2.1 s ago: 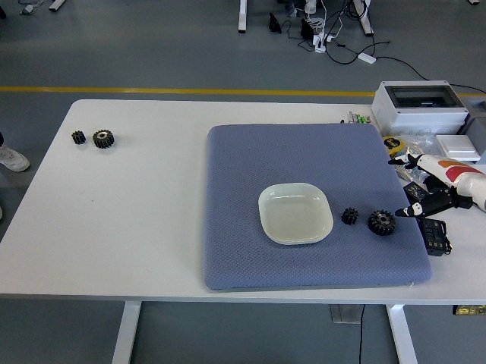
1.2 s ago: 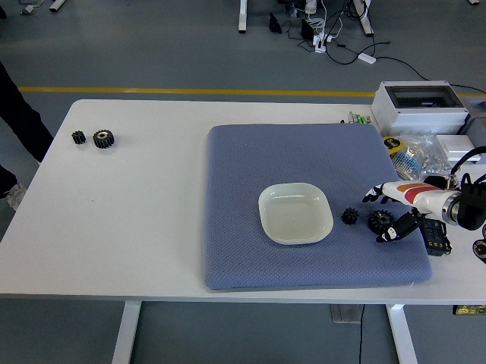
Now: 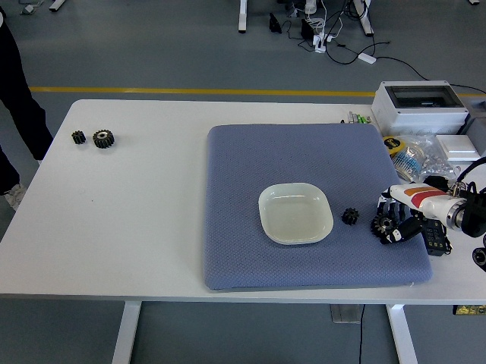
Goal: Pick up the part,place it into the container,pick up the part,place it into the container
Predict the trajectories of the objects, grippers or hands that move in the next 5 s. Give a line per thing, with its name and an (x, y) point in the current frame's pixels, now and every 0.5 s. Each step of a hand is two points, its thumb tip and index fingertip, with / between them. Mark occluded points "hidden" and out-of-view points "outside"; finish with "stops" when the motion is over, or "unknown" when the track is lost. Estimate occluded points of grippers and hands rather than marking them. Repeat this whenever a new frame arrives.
large black gear: (384, 226) (381, 218) (359, 207) (314, 201) (287, 210) (288, 212) (284, 215) stops
white and black robot hand: (383, 240)/(379, 215) (380, 232)/(376, 207) (357, 222)/(354, 196) (313, 217)/(307, 189) (288, 224)/(281, 197) (293, 218)/(283, 190) (313, 209)/(297, 169) (349, 212)/(333, 171) (358, 223)/(345, 188) (357, 225)/(348, 198) (354, 226)/(348, 207)

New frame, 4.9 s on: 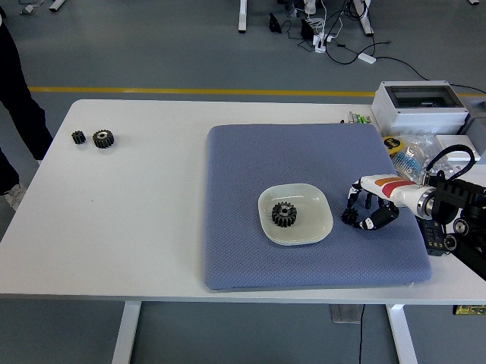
white and black robot hand: (355, 225)/(349, 207) (350, 228)/(340, 206) (349, 228)/(340, 212) (352, 229)/(343, 212) (355, 226)/(342, 209) (356, 219)/(345, 202) (361, 216)/(354, 202) (361, 223)/(354, 197) (354, 231)/(343, 195) (348, 231)/(341, 202) (351, 226)/(347, 209)

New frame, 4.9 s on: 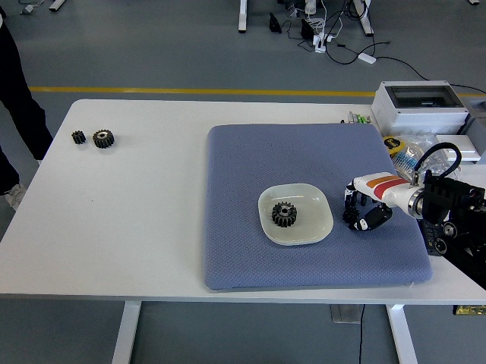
small black gear: (351, 215) (352, 215) (352, 216) (353, 216) (352, 217) (352, 216) (355, 220) (354, 204) (339, 186) (306, 193) (294, 201)
white and black robot hand: (350, 226)/(347, 209) (352, 224)/(348, 209) (356, 223)/(347, 208) (361, 222)/(348, 208) (360, 224)/(347, 209) (358, 224)/(344, 209) (359, 227)/(349, 215) (357, 212)/(349, 198) (342, 196)/(334, 180) (310, 201)/(300, 187) (298, 207)/(287, 195)

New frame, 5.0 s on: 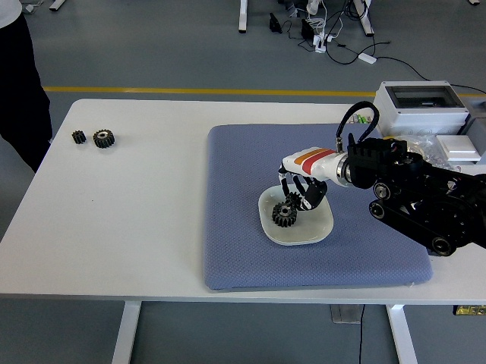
white and black robot hand: (298, 207)/(287, 195) (296, 211)/(285, 200) (295, 212)/(284, 203) (295, 209)/(286, 199) (302, 207)/(296, 196) (297, 210)/(287, 198) (296, 196)/(283, 191) (295, 192)/(276, 167) (292, 172)/(279, 137) (292, 136)/(298, 111) (369, 112)/(344, 110)

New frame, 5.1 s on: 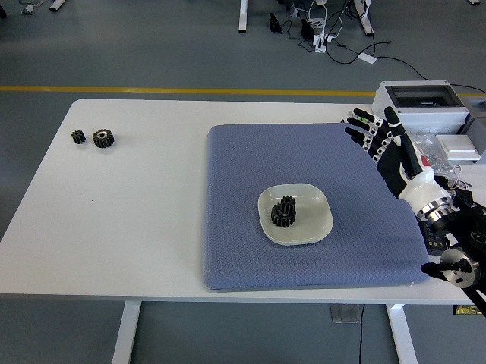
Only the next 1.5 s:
white and black robot hand: (388, 108)/(355, 111) (484, 140)/(473, 128) (484, 143)/(480, 126) (484, 140)/(472, 128)

